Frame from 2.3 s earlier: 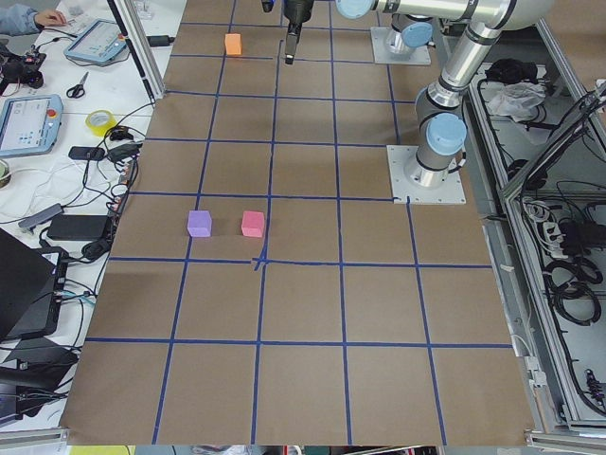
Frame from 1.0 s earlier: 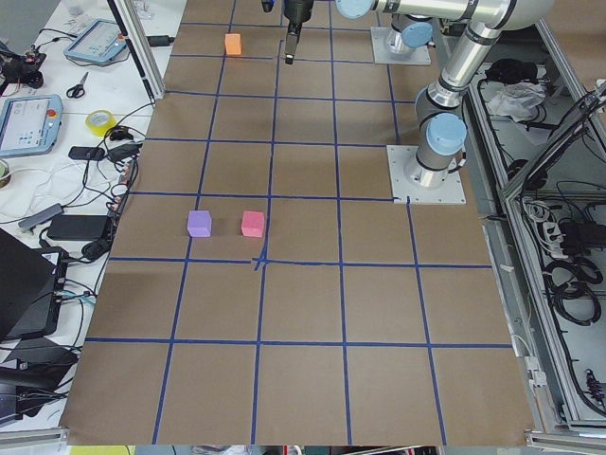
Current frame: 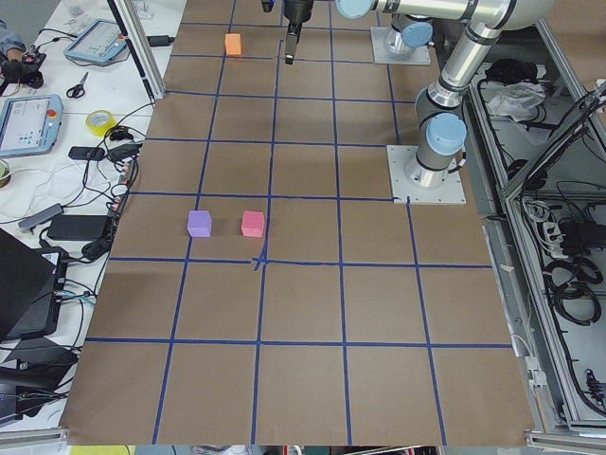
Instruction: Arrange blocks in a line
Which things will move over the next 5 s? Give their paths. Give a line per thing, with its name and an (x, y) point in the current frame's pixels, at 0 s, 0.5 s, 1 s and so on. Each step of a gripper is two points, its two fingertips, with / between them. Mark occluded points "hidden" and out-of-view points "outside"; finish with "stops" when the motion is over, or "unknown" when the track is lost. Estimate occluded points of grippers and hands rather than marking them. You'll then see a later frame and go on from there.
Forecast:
orange block: (233, 45) (233, 45) (233, 45) (233, 45) (233, 45) (233, 45) (233, 45) (233, 44) (230, 43) (229, 45) (234, 63)
robot's right gripper: outside outside outside (251, 18)/(251, 5) (241, 34)/(240, 21) (237, 38)/(237, 25) (233, 42)/(234, 29) (232, 50)/(233, 38) (231, 48)/(231, 40) (227, 49)/(228, 41) (228, 65)/(230, 58)

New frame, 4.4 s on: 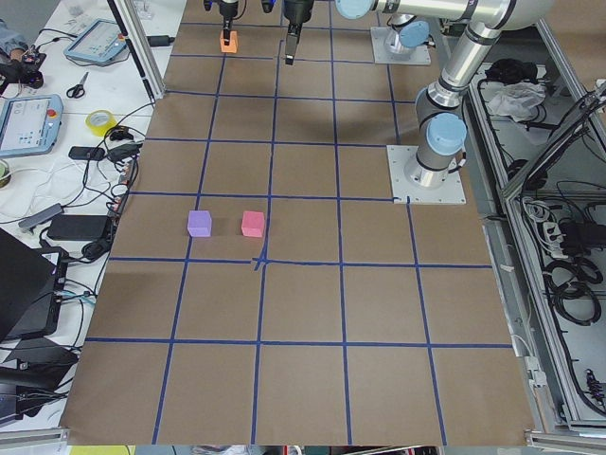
orange block: (228, 42) (233, 59) (237, 77) (242, 89) (245, 93) stops
robot's left gripper: (289, 65)/(293, 47) (289, 65)/(293, 47) (290, 66)/(294, 48) (290, 66)/(294, 48) (290, 66)/(294, 48) (290, 66)/(294, 48) (290, 66)/(294, 48) (290, 70)/(294, 52) (277, 75)/(281, 56) (264, 84)/(267, 66) (255, 96)/(260, 80)
robot's right gripper: (227, 46)/(228, 39) (227, 61)/(229, 53) (235, 82)/(238, 75) (241, 94)/(243, 86) (244, 98)/(246, 90) (245, 99)/(247, 91) (245, 98)/(248, 85) (242, 68)/(246, 55) (251, 8)/outside outside outside

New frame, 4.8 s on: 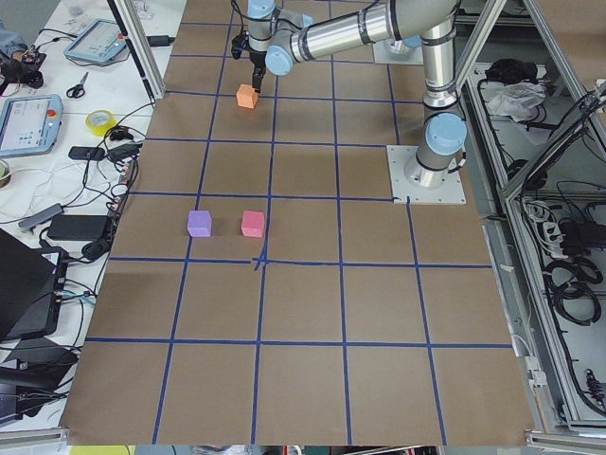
orange block: (247, 96) (246, 94) (246, 92) (236, 95) (221, 107) (218, 151) (224, 192) (224, 210) (225, 215) (225, 218) (225, 221)
robot's left gripper: (257, 93)/(262, 76) (253, 102)/(259, 86) (247, 102)/(254, 87) (240, 98)/(243, 88) (221, 112)/(224, 101) (218, 158)/(221, 144) (227, 203)/(231, 189) (227, 219)/(230, 204) (224, 227)/(228, 213) (227, 231)/(230, 216) (228, 231)/(231, 216)

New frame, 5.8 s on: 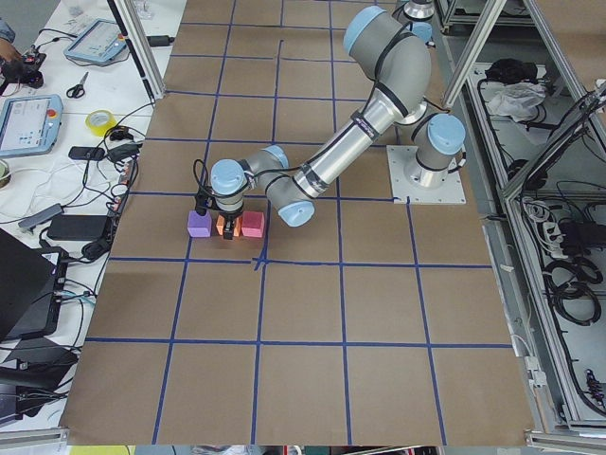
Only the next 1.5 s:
robot's left gripper: (230, 234)/(234, 211) (229, 210)/(235, 186) (239, 124)/(245, 104) (261, 71)/(267, 53)

